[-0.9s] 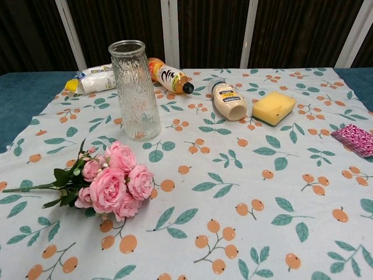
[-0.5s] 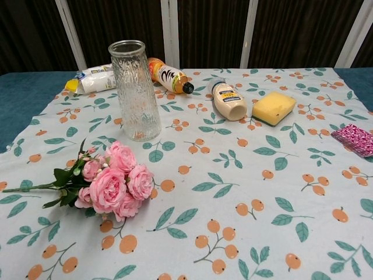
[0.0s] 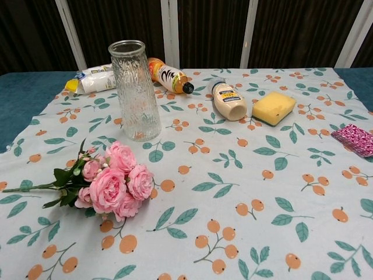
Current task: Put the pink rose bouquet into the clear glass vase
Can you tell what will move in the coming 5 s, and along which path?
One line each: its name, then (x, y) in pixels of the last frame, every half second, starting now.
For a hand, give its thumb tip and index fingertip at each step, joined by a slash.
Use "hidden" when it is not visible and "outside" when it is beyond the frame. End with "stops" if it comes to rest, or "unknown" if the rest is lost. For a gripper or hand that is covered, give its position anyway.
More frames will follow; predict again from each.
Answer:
pink rose bouquet: (99, 182) (99, 182) (99, 182) (99, 182) (100, 182) (100, 153) (90, 83) (91, 7) (118, 7) (127, 7) (131, 6)
silver and black robot hand: outside outside (60, 199)/(89, 130) (95, 212)/(114, 142) (98, 199)/(118, 157) (91, 168)/(112, 132) (87, 148)/(109, 111) outside outside outside outside

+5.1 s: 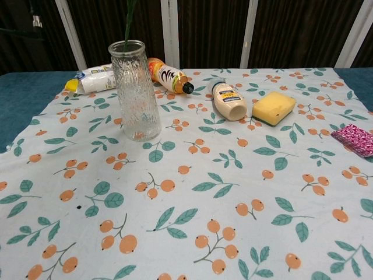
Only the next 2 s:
pink rose bouquet: (131, 6) (117, 8) (118, 24) (108, 28) (107, 27)
silver and black robot hand: outside outside (122, 15)/(127, 0) (64, 46)/(67, 0) outside

